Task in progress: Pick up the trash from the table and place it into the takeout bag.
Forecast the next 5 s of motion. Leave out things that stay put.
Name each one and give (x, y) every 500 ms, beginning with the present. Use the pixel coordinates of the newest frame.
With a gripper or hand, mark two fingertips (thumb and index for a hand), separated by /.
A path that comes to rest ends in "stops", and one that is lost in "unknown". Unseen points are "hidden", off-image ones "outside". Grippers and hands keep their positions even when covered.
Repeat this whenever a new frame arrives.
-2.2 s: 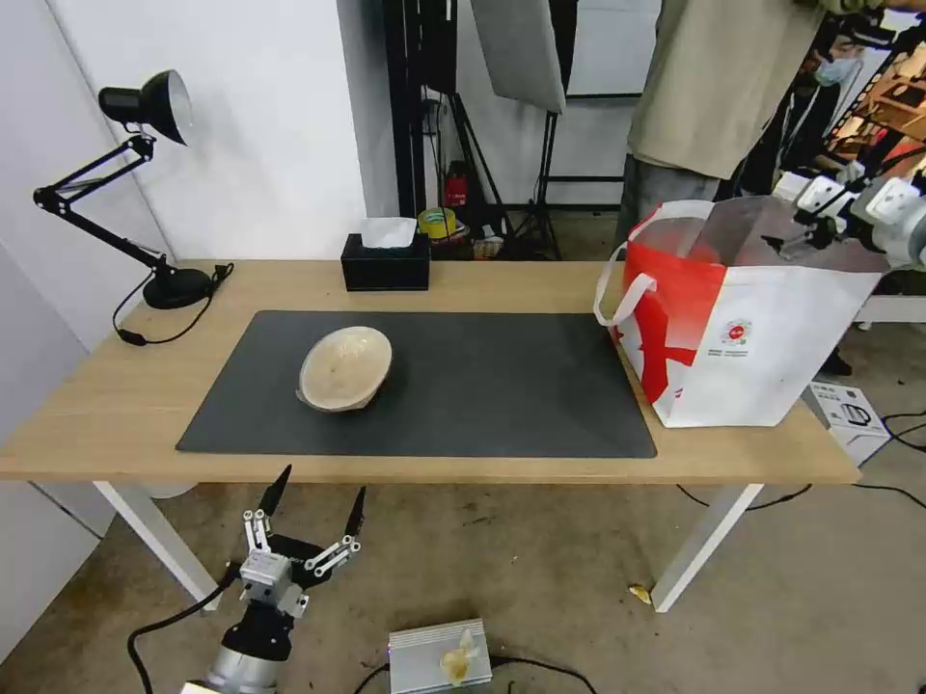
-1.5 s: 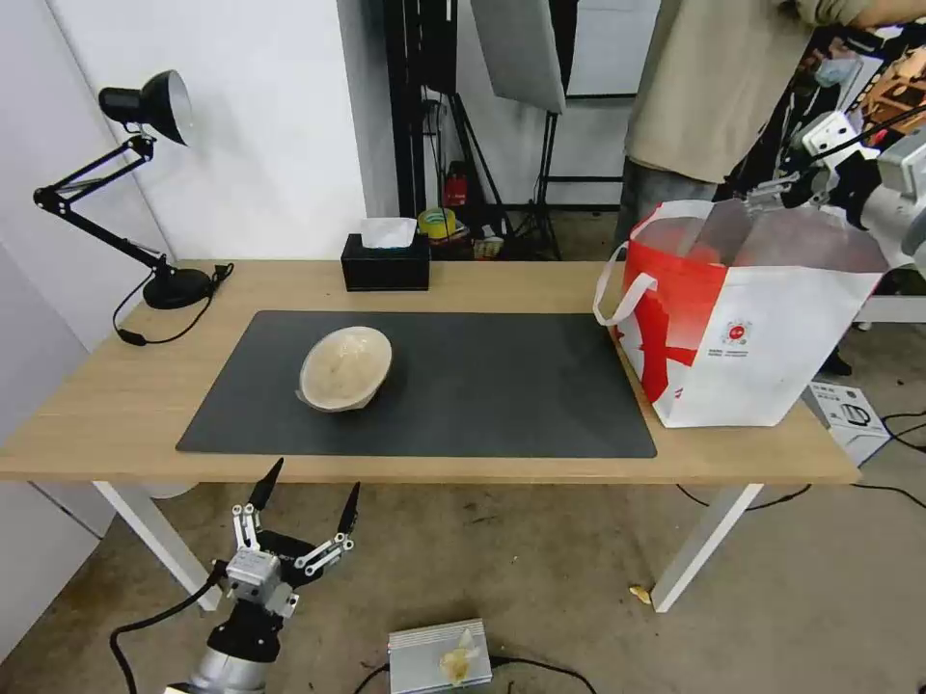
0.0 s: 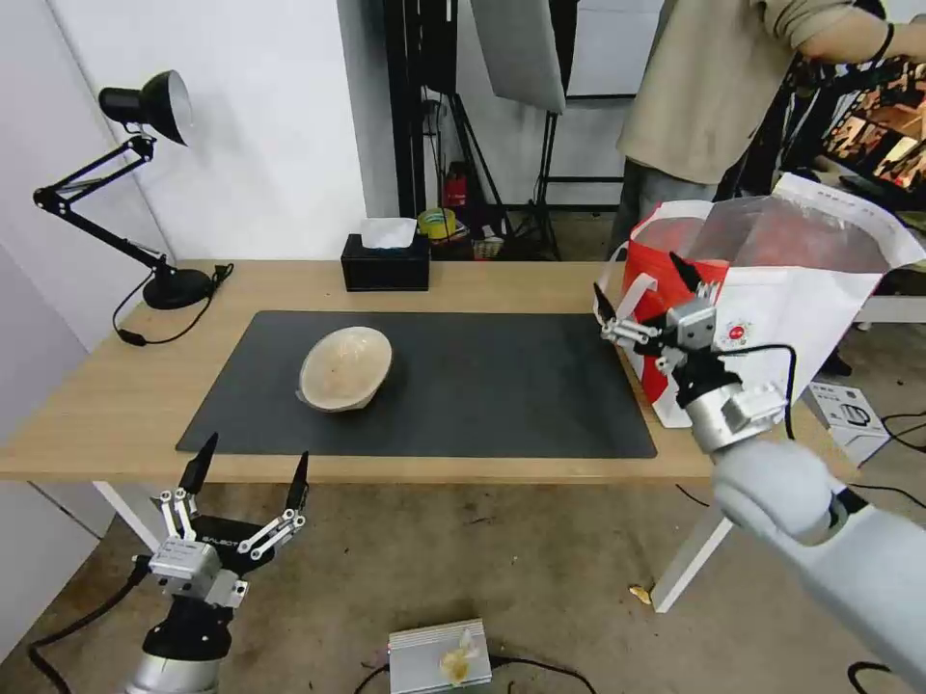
bystander's hand: outside outside outside (917, 52)/(924, 42) (907, 58)/(920, 47) (902, 61)/(915, 51) (900, 63)/(911, 52) (898, 64)/(910, 54) (892, 68)/(904, 58) (878, 77)/(888, 69) (862, 87)/(871, 79)
robot's left gripper: (213, 441)/(307, 458) (221, 445)/(313, 462) (209, 444)/(304, 460) (222, 444)/(315, 461) (239, 444)/(331, 463) (244, 443)/(335, 462) (248, 444)/(338, 462) (260, 439)/(348, 458) (267, 414)/(352, 436) (299, 387)/(374, 416) (320, 365)/(385, 402)
robot's right gripper: (672, 257)/(597, 287) (660, 264)/(586, 297) (657, 302)/(583, 334) (669, 351)/(592, 377) (687, 396)/(607, 419) (693, 421)/(613, 443) (677, 430)/(598, 454) (667, 429)/(590, 455) stops

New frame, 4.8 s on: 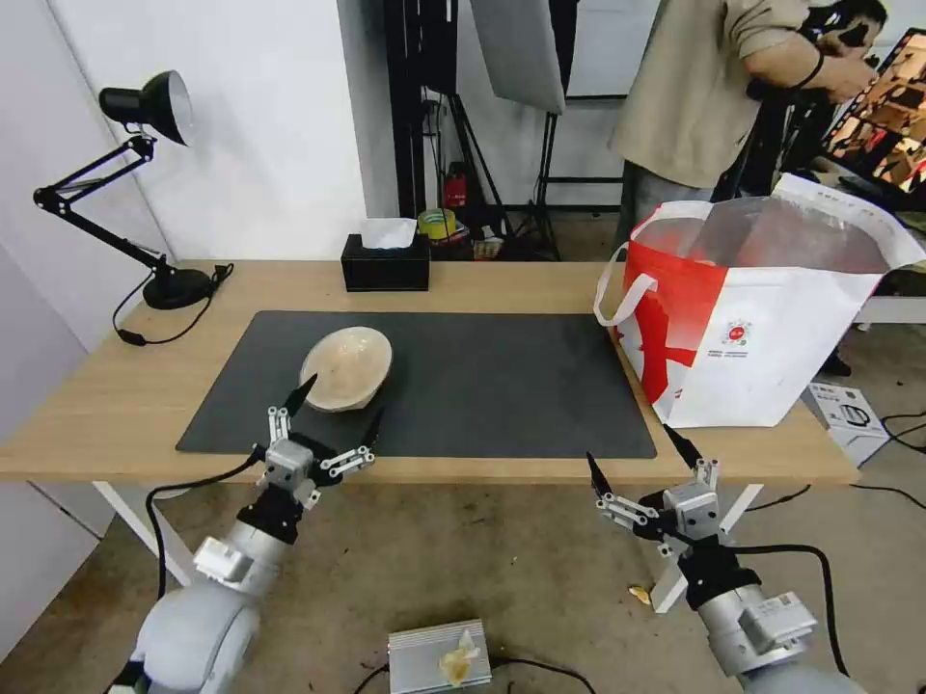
bystander's hand: (870, 82)/(878, 74) (851, 94)/(860, 86) (836, 102)/(845, 96) (830, 105)/(839, 99) stops
robot's left gripper: (314, 377)/(383, 410) (326, 349)/(384, 390) (328, 329)/(376, 377) (351, 348)/(390, 400) (364, 363)/(398, 415) (358, 366)/(390, 418) (349, 363)/(382, 412) (339, 359)/(372, 408) (329, 361)/(362, 409) (327, 359)/(360, 407) (340, 369)/(357, 396)

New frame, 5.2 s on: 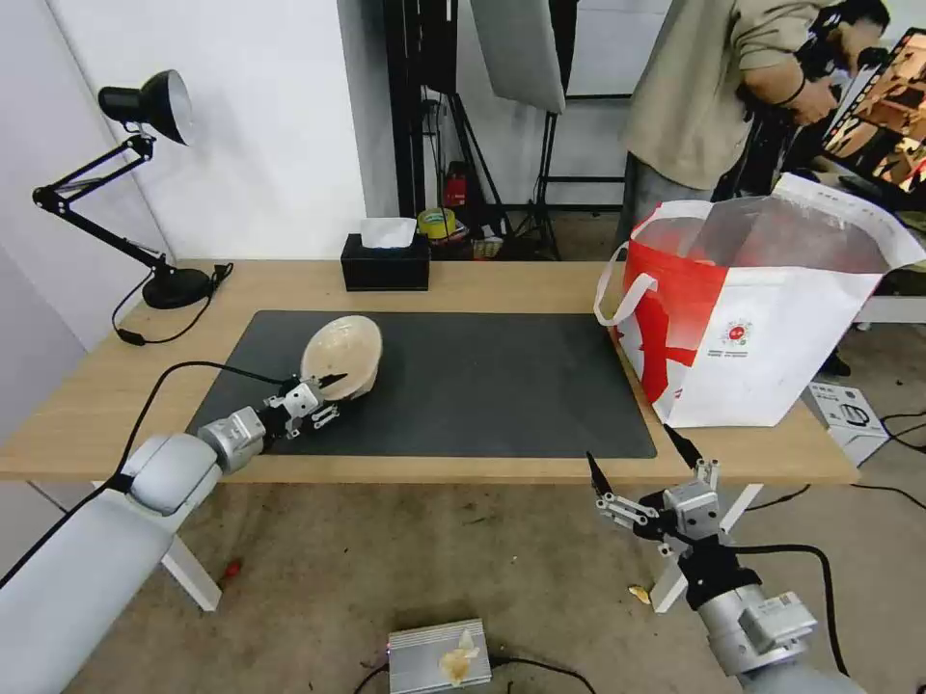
beige paper bowl: (342, 359) (337, 359) (340, 353) (356, 323) (387, 287) (436, 230) (507, 184) (608, 159) (681, 163) (727, 170) (734, 187)
bystander's hand: (828, 108)/(836, 103) (828, 108)/(836, 103) (824, 117)/(833, 114) (803, 147)/(812, 146) (776, 172)/(787, 171) (765, 184)/(777, 186) (755, 191)/(768, 196) (749, 191)/(761, 197) stops
robot's left gripper: (344, 376)/(354, 391) (347, 384)/(348, 385) (350, 380)/(350, 381) (367, 351)/(368, 352) (394, 303)/(394, 304) (440, 243)/(441, 244) (511, 213)/(512, 215) (619, 195)/(619, 197) (673, 202)/(673, 204) (728, 213)/(727, 214) (711, 223)/(711, 225)

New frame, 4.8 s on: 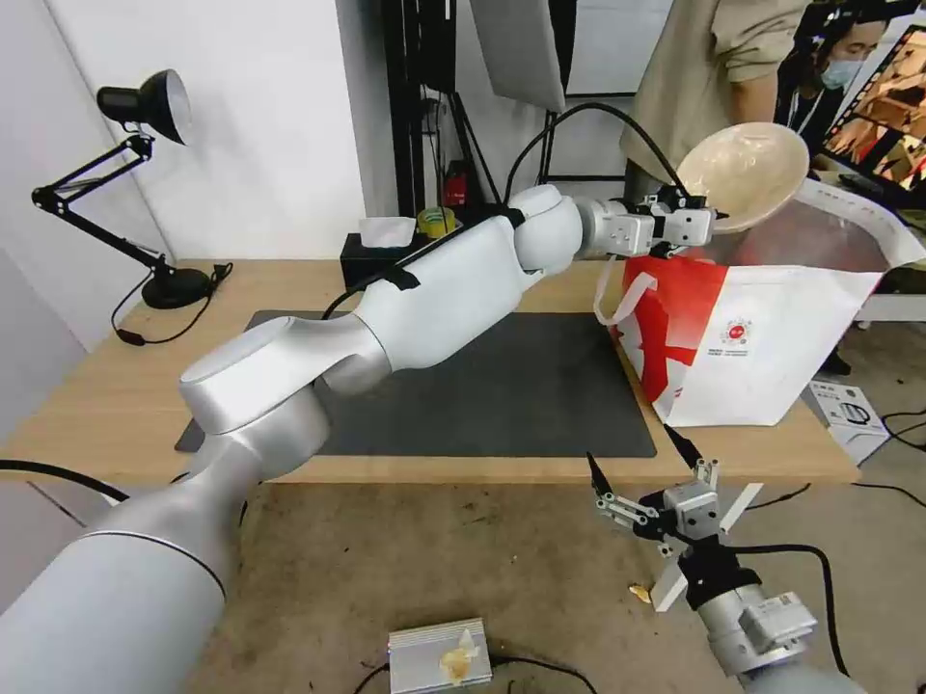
beige paper bowl: (742, 178) (723, 202) (710, 225) (707, 238) (707, 243) (700, 292) hidden hidden hidden hidden hidden
robot's left gripper: (723, 219)/(722, 220) (700, 239)/(700, 240) (689, 265)/(689, 266) (694, 260)/(688, 275) (711, 229)/(688, 282) (712, 221)/(684, 288) (710, 198)/(684, 268) (755, 116)/(749, 203) (738, 89)/(769, 167) (656, 60)/(713, 113) (551, 74)/(613, 111)

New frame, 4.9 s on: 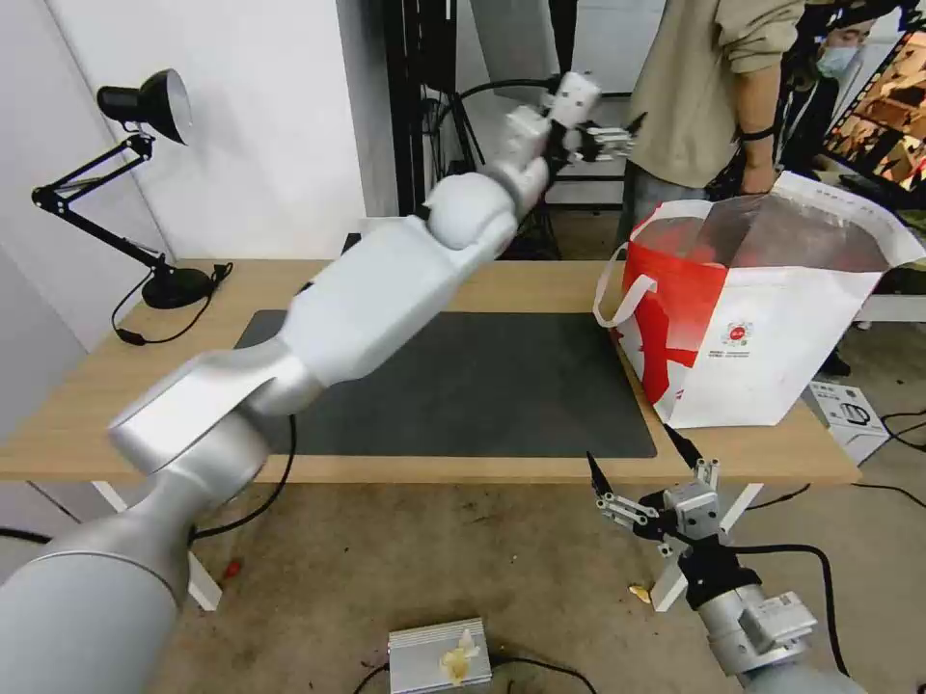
robot's left gripper: (578, 75)/(639, 114) (468, 95)/(532, 125) (359, 144)/(424, 165) (284, 206)/(351, 223) (259, 263)/(329, 275) (239, 331)/(312, 336) (241, 387)/(318, 393) (230, 420)/(312, 430) (221, 441)/(304, 451) (247, 451)/(328, 470) (260, 455)/(338, 476)

